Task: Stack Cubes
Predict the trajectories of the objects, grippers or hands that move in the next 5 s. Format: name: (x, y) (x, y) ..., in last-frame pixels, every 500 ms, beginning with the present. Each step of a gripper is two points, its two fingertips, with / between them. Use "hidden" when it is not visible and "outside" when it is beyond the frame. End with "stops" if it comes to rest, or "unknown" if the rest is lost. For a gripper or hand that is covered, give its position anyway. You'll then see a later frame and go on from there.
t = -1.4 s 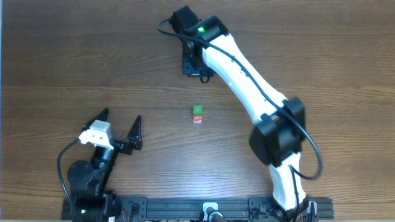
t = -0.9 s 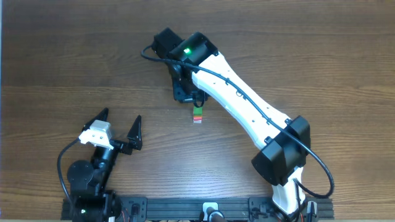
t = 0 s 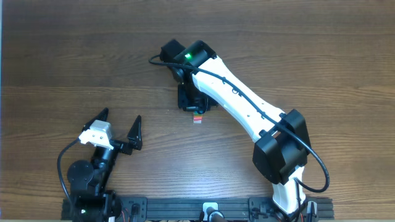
robot's right gripper: (198, 110)/(201, 109) (198, 110)/(201, 109) (197, 109)/(201, 109) (196, 109)/(201, 109) (185, 110)/(209, 109) (223, 64)/(251, 69) (280, 55)/(314, 60) (285, 90)/(322, 94) (289, 103)/(325, 108) (286, 109)/(319, 115) (285, 109)/(319, 115)

